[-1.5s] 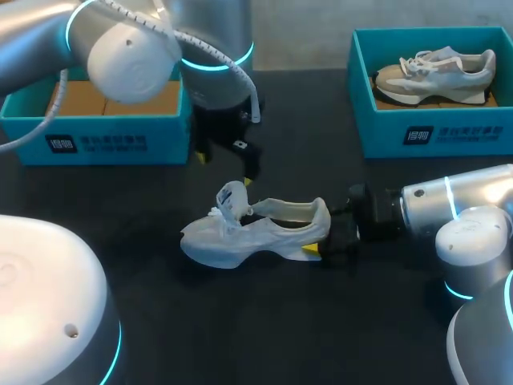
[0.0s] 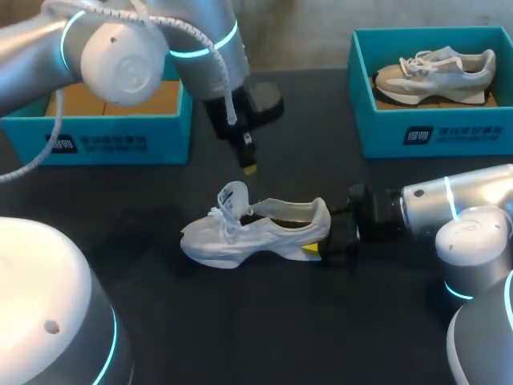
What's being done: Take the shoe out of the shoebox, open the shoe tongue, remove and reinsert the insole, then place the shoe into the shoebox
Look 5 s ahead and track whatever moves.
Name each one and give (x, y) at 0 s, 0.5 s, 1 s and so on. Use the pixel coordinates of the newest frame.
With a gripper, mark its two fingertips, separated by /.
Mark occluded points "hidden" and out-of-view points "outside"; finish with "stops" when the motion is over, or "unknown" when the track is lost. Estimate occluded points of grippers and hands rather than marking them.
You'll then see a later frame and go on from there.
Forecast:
robot's left gripper: (250, 170)/(250, 170) (256, 181)/(256, 181) (251, 194)/(251, 194) (274, 198)/(274, 198) (290, 214)/(290, 214) (292, 229)/(292, 229) (291, 235)/(291, 236) (291, 237)/(289, 244) (291, 237)/(288, 246) (288, 244)/(288, 244) (286, 242)/(286, 243)

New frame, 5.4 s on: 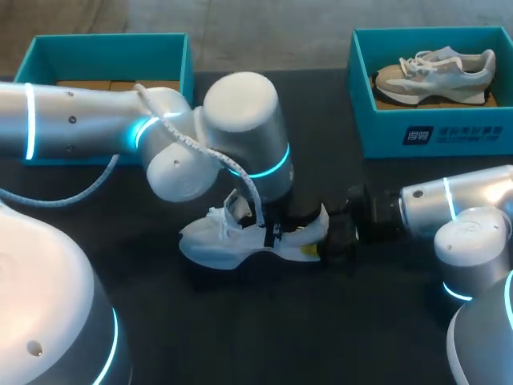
robot's left gripper: (283, 238)/(283, 238) (271, 226)/(271, 227) (265, 221)/(265, 221) (273, 224)/(273, 224) (287, 231)/(287, 231) (290, 241)/(290, 241) (288, 235)/(285, 245) (288, 235)/(284, 246) (286, 236)/(283, 244) (283, 241)/(283, 242) (280, 239)/(280, 240)

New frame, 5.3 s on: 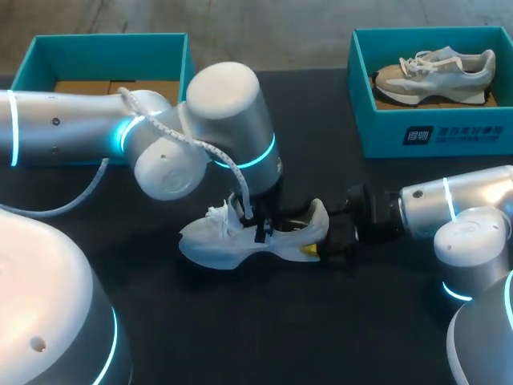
blue and black insole: (258, 234) (259, 230) (260, 226) (263, 222) (269, 218) stops
robot's left gripper: (276, 236)/(276, 237) (269, 227)/(269, 228) (268, 223)/(268, 223) (271, 215)/(271, 216) (284, 208)/(284, 209) (292, 207)/(291, 212) (286, 199)/(283, 216) (289, 209)/(287, 218) (291, 212)/(291, 213) (279, 206)/(279, 207) (267, 198)/(267, 198)

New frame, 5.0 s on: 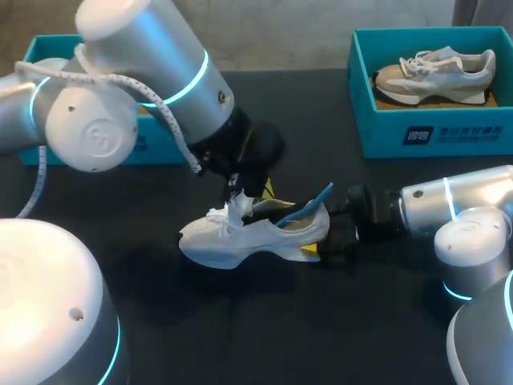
robot's left gripper: (267, 198)/(267, 198) (247, 178)/(247, 179) (228, 177)/(228, 178) (233, 183)/(230, 192) (253, 198)/(252, 205) (271, 208)/(271, 214) (284, 212)/(285, 223) (291, 212)/(293, 223) (289, 208)/(292, 220) (293, 206)/(297, 220) (297, 212)/(297, 215)

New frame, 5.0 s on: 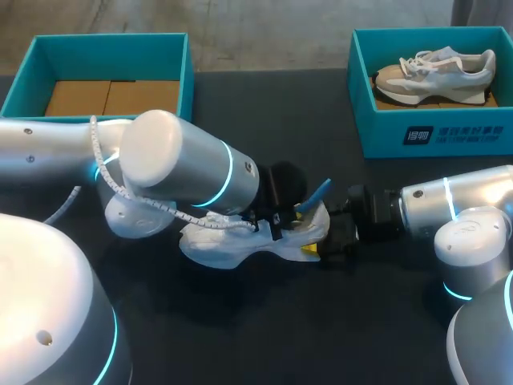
blue and black insole: (273, 217) (281, 206) (294, 186) (310, 161) (315, 142) (316, 133) (314, 129) (312, 126) (310, 125) (317, 124) (321, 119)
robot's left gripper: (297, 212)/(297, 215) (300, 203)/(300, 205) (314, 174)/(314, 176) (329, 147)/(329, 149) (329, 136)/(329, 138) (325, 123)/(324, 125) (326, 121)/(325, 123) (323, 115)/(322, 117) (319, 107)/(319, 108) (326, 101)/(326, 102) (331, 92)/(331, 93)

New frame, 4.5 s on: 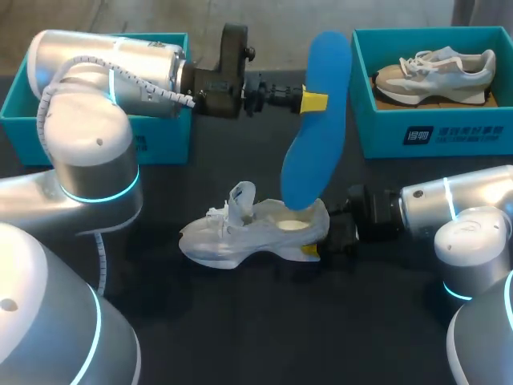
blue and black insole: (317, 124) (321, 119) (324, 118) (332, 116) (343, 111) (336, 122) (319, 139) (309, 148) stops
robot's left gripper: (326, 101)/(326, 102) (331, 92)/(331, 93) (330, 93)/(330, 94) (347, 77)/(347, 77) (355, 65)/(355, 64) (337, 76)/(336, 76) (316, 95)/(315, 95) (305, 108)/(305, 107) stops

